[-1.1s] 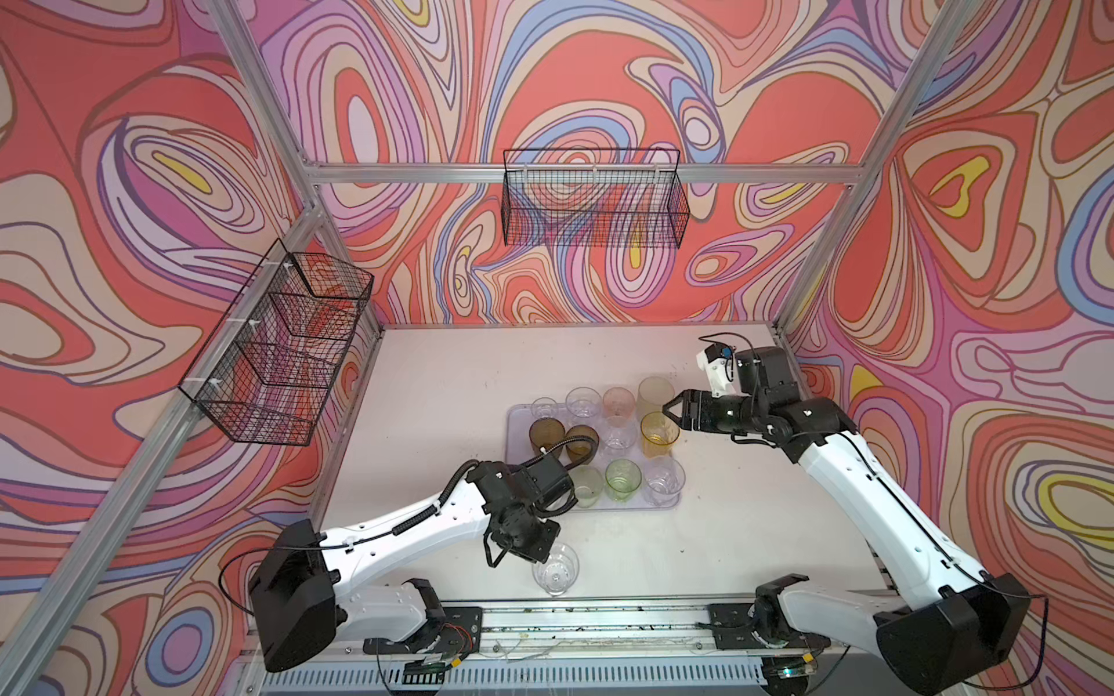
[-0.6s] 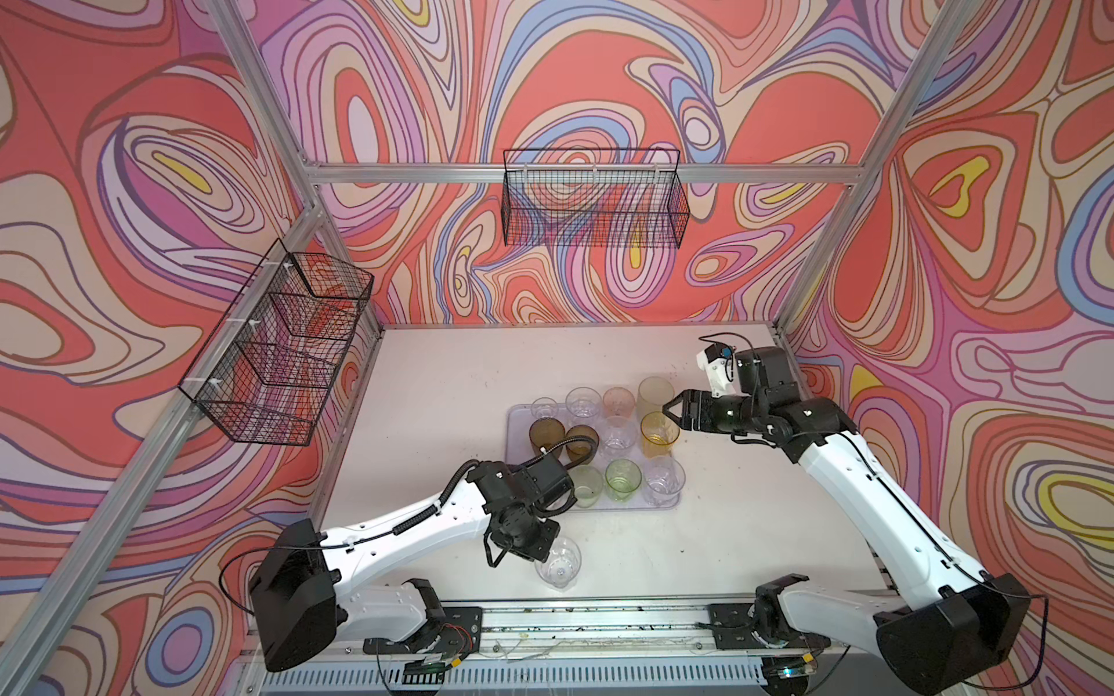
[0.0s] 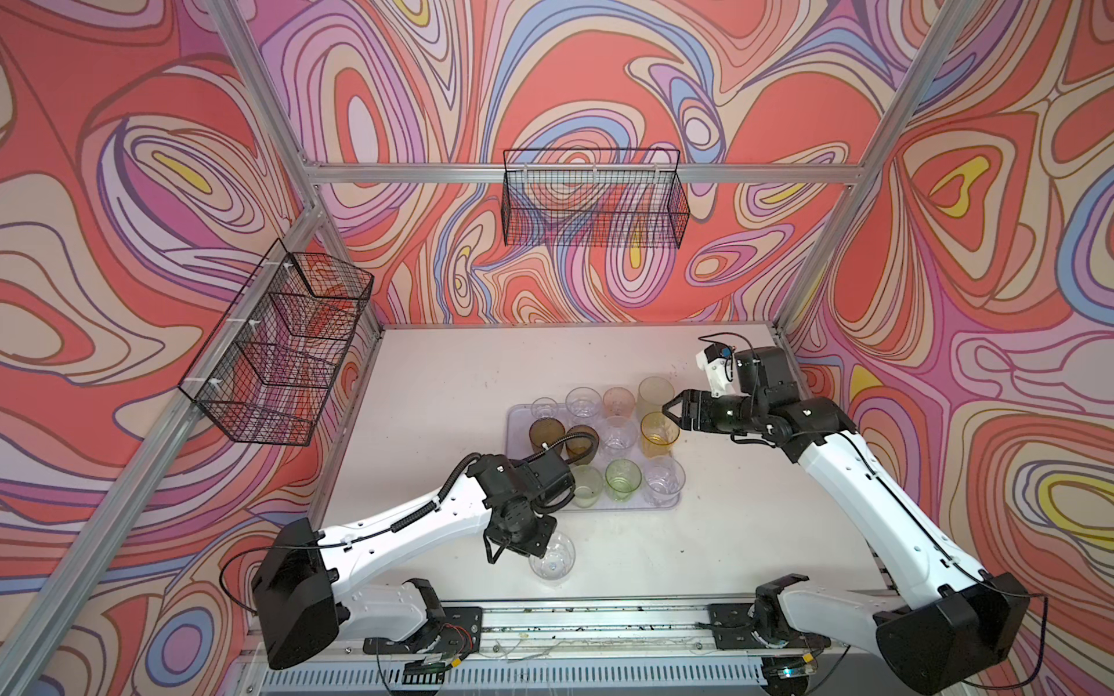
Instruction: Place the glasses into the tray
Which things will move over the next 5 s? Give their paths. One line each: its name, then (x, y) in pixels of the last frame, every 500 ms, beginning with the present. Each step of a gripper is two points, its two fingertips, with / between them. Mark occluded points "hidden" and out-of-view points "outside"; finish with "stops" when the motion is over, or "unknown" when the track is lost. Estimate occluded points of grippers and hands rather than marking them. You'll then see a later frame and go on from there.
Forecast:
clear glass: (552, 555) (544, 545) (525, 530) (513, 512) (506, 483) (505, 464) (509, 452) (514, 452) (515, 458) stops
robot's left gripper: (531, 547)/(533, 548) (523, 538)/(525, 539) (505, 528)/(507, 528) (490, 508)/(492, 508) (478, 479)/(480, 479) (483, 462)/(484, 462) (486, 452)/(487, 452) (494, 448)/(495, 448) (494, 454)/(496, 454) stops

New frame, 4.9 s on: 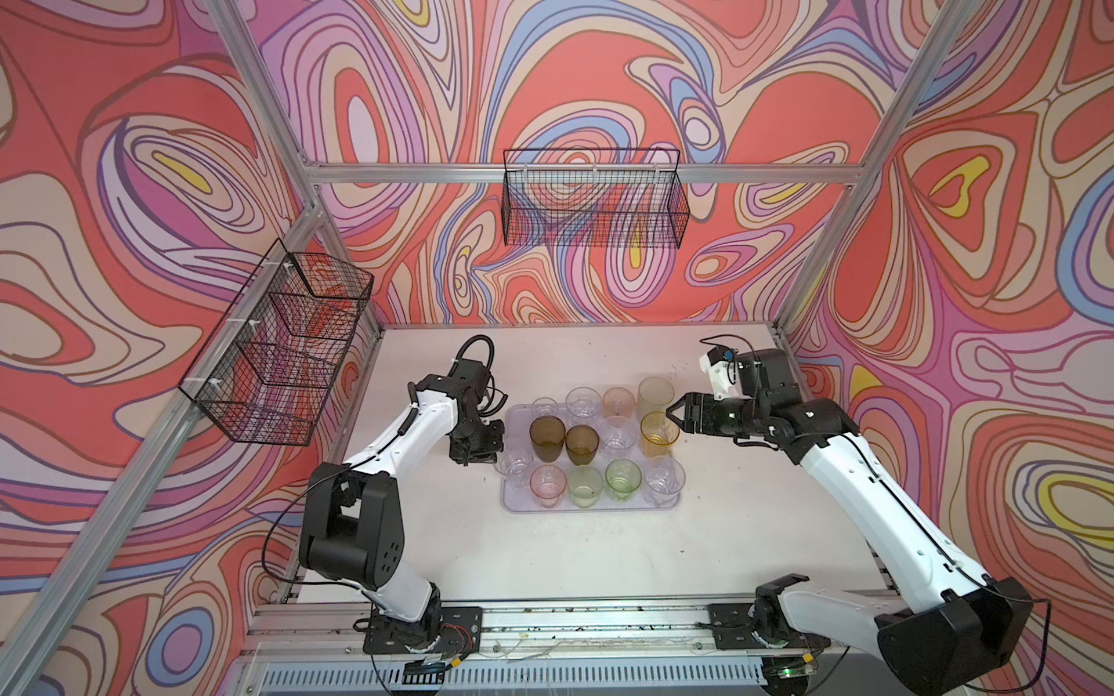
robot's left gripper: (494, 460)/(496, 460) (496, 461)/(501, 460) (493, 462)/(505, 460) (486, 451)/(510, 447) (465, 412)/(510, 410) (451, 378)/(498, 381) (428, 410)/(469, 406) (433, 426)/(472, 424) stops
robot's right gripper: (668, 412)/(693, 416) (668, 412)/(694, 416) (669, 414)/(695, 417) (670, 412)/(698, 416) (673, 394)/(713, 397) (694, 362)/(740, 364) (729, 382)/(773, 391) (724, 403)/(765, 412) (703, 407)/(742, 411) (703, 401)/(742, 405) unknown

